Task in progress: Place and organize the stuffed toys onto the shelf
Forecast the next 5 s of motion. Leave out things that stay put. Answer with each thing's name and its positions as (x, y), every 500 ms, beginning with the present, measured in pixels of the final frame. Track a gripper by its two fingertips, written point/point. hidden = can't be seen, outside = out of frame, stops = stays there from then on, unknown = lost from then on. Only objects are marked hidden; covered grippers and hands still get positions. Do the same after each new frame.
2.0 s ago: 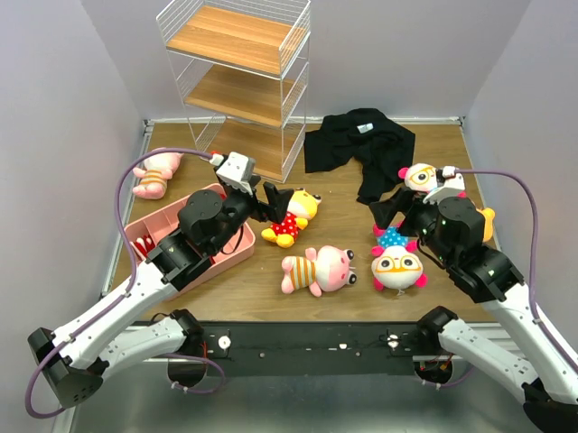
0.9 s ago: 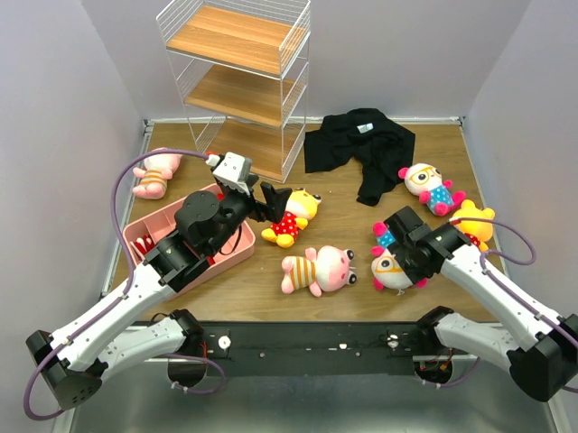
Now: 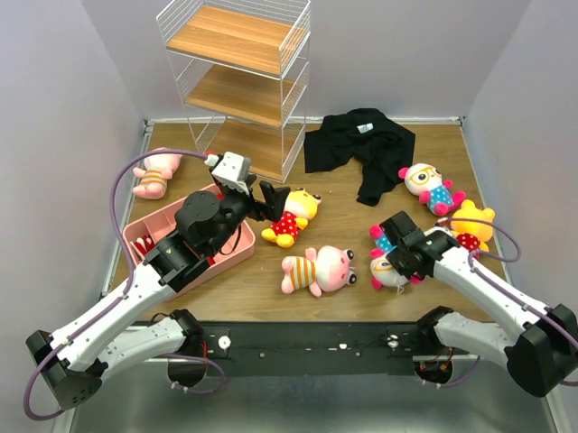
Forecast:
white plush in blue dotted outfit: (393, 258) (362, 232) (331, 234) (320, 233) (257, 191) (247, 160) (242, 143) (235, 130) (236, 132) (239, 137) (239, 142)
robot's left gripper: (258, 176)/(288, 187) (263, 181)/(291, 191) (298, 216)/(317, 229) (307, 223)/(307, 223) (245, 188)/(245, 188) (233, 160)/(233, 160) (227, 142)/(227, 142) (220, 130)/(220, 130) (221, 139)/(222, 135) (219, 150)/(223, 133) (213, 157)/(220, 138)
robot's right gripper: (396, 264)/(396, 264) (366, 225)/(366, 225) (339, 237)/(339, 237) (337, 242)/(342, 237) (347, 246)/(361, 232) (360, 249)/(374, 233) (362, 251)/(378, 235) (365, 248)/(384, 234) (365, 248)/(384, 234) (366, 249)/(385, 234) (370, 252)/(388, 238)

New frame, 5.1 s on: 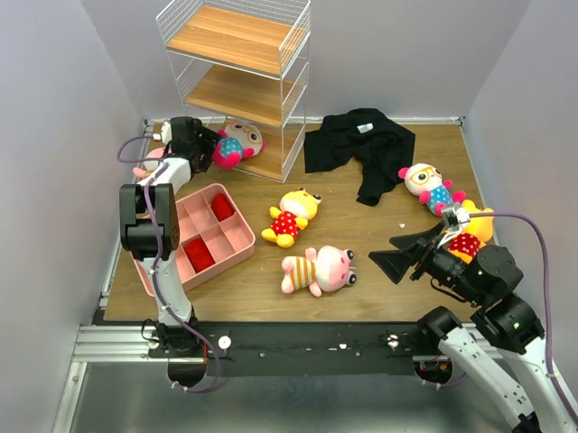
white plush in blue dotted outfit: (430, 188) (430, 188) (430, 188) (430, 188) (430, 188) (430, 188) (430, 188) (430, 188) (429, 187) (428, 177) (408, 181)
robot's left gripper: (211, 156)/(219, 137) (213, 148)/(213, 148) (216, 137)/(216, 137) (212, 140)/(212, 140) (212, 150)/(213, 133) (191, 153)/(194, 126) (217, 175)/(238, 160) (252, 187)/(274, 182) (256, 188)/(277, 183) (253, 186)/(274, 180) (253, 191)/(273, 186)
robot's right gripper: (371, 252)/(389, 238) (372, 251)/(391, 238) (371, 248)/(390, 236) (370, 246)/(389, 234) (372, 247)/(391, 236) (372, 237)/(392, 234) (376, 185)/(406, 197) (417, 177)/(445, 187) (421, 176)/(448, 174) (424, 174)/(427, 174) (414, 165)/(414, 165)

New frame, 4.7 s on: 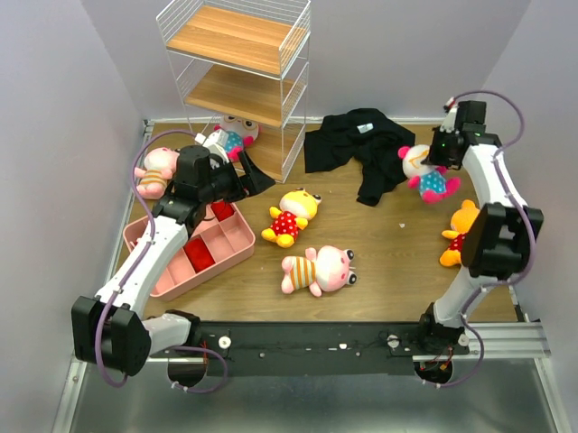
white plush in blue dotted outfit: (427, 171) (396, 188) (373, 202) (369, 210) (370, 212) (367, 213) (302, 181) (268, 175) (248, 164) (250, 146) (261, 142)
robot's left gripper: (253, 187)/(273, 181) (267, 196)/(286, 193) (310, 211)/(332, 217) (335, 216)/(360, 226) (339, 216)/(363, 225) (353, 219)/(353, 219) (280, 186)/(280, 186) (228, 183)/(228, 183) (234, 166)/(234, 166) (236, 147)/(236, 147) (249, 148)/(249, 148)
robot's right gripper: (426, 162)/(426, 162) (397, 178)/(397, 178) (381, 206)/(381, 206) (382, 210)/(382, 210) (384, 212)/(384, 212) (384, 207)/(380, 222) (405, 191)/(400, 216) (401, 193)/(400, 218) (416, 194)/(413, 215) (437, 197)/(433, 215) (438, 199)/(437, 216)

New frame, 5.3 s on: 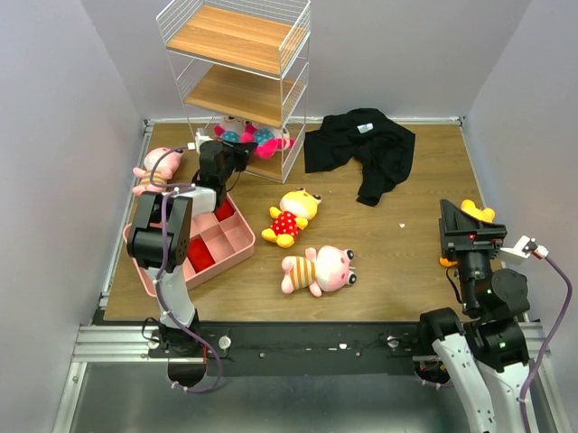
white plush in blue dotted outfit: (267, 140) (273, 144) (271, 146) (269, 153) (269, 153) (271, 150) stops
robot's left gripper: (255, 144)/(255, 144) (259, 153)/(263, 145) (253, 158)/(261, 145) (243, 165)/(254, 149) (247, 170)/(257, 156) (251, 171)/(260, 159) (257, 161)/(264, 151) (243, 165)/(253, 148) (238, 183)/(254, 173) (249, 221)/(266, 222) (250, 221)/(266, 225)
robot's right gripper: (445, 199)/(443, 217) (456, 202)/(455, 219) (461, 204)/(460, 221) (470, 209)/(467, 225) (471, 211)/(468, 227) (473, 211)/(470, 227) (475, 210)/(473, 227) (444, 204)/(453, 219) (369, 245)/(383, 248) (352, 261)/(363, 264) (337, 273)/(345, 274)

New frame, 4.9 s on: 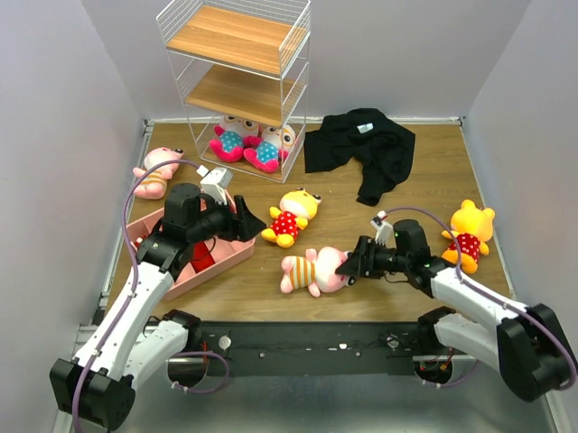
pink plush with orange stripes: (318, 271) (322, 257) (319, 247) (314, 245) (305, 227) (267, 176) (224, 127) (216, 98) (217, 79) stops
robot's left gripper: (250, 221)/(266, 225) (251, 226)/(266, 230) (268, 237)/(281, 245) (276, 235)/(290, 245) (287, 236)/(287, 236) (238, 187)/(238, 187) (205, 145)/(205, 145) (198, 111)/(198, 111) (205, 90)/(205, 90) (204, 87)/(204, 87) (205, 101)/(207, 88)
robot's right gripper: (337, 270)/(348, 272) (345, 262)/(345, 262) (343, 253)/(343, 253) (339, 250)/(339, 250) (336, 247)/(341, 248) (347, 244)/(359, 243) (350, 247)/(363, 246) (352, 246)/(366, 245) stops

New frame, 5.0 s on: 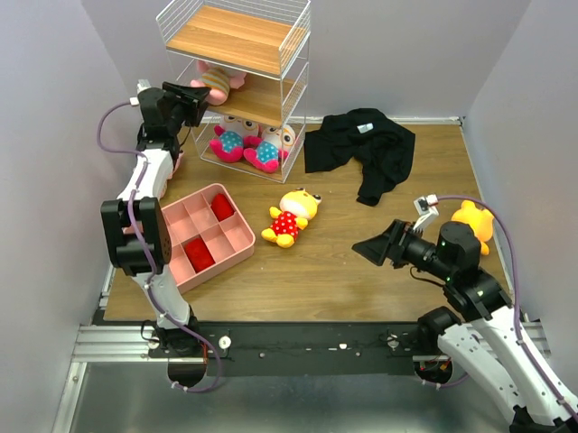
pink plush with orange stripes: (157, 172) (157, 172) (157, 172) (158, 172) (157, 167) (158, 148) (213, 190) (237, 201) (243, 198) (254, 189) (257, 189)
robot's left gripper: (205, 101)/(207, 88) (188, 119)/(191, 98) (155, 162)/(160, 141) (152, 168)/(159, 150) (160, 164)/(160, 164) (146, 137)/(146, 137) (213, 194)/(213, 194) (235, 204)/(235, 204) (237, 207)/(246, 204) (212, 204)/(234, 201) (230, 207)/(230, 207)
robot's right gripper: (354, 246)/(370, 245) (361, 250)/(377, 248) (363, 251)/(379, 248) (361, 249)/(379, 247) (361, 248)/(379, 246) (361, 246)/(378, 244) (347, 228)/(361, 229) (271, 201)/(285, 201) (260, 191)/(260, 191) (278, 176)/(278, 176) (281, 179)/(281, 179)

